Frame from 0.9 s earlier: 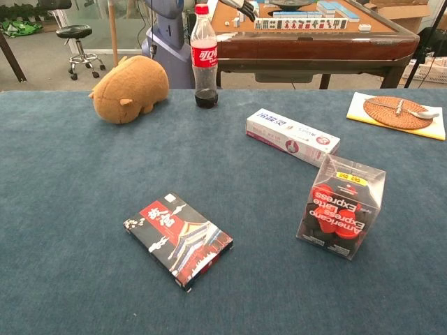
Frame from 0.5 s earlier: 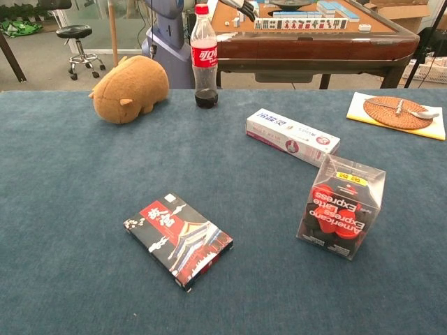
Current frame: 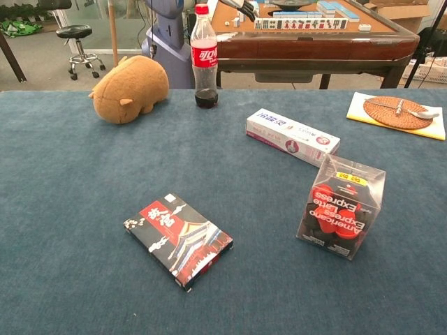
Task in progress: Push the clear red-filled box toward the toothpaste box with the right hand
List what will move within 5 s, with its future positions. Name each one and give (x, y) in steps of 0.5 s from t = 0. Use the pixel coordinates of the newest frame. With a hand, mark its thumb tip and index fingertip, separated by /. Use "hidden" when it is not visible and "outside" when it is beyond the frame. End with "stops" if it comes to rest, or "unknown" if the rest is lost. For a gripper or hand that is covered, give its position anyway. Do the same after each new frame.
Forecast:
clear box of red and black coffee capsules: (342, 206) (342, 206) (342, 206) (342, 206) (331, 202) (315, 197) (297, 191) (279, 186) (266, 183) (260, 181) (260, 181)
silver five-fingered robot hand: outside (436, 211)/(376, 122) (400, 213)/(340, 131) (376, 216)/(318, 138) (360, 215)/(307, 138) (342, 206)/(292, 128) (325, 201)/(277, 123) (307, 195)/(260, 119) (292, 192)/(246, 119) (291, 191)/(244, 116) (313, 197)/(262, 117)

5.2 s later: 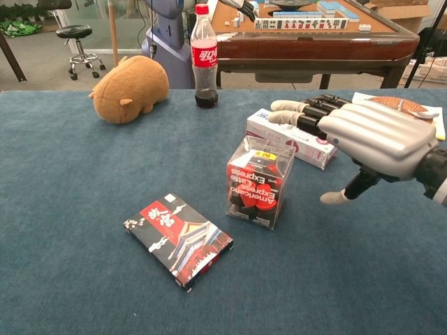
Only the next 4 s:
clear box of red and black coffee capsules: (260, 181) (260, 181) (260, 181) (260, 181) (261, 178) (265, 169) (268, 161) stops
silver five-fingered robot hand: (322, 199)/(269, 118) (314, 224)/(247, 136) (295, 260)/(224, 187) (278, 256)/(215, 220) (275, 247)/(218, 225) (277, 242)/(224, 222) (283, 235)/(231, 208) (313, 261)/(245, 196) (419, 189)/(359, 112)

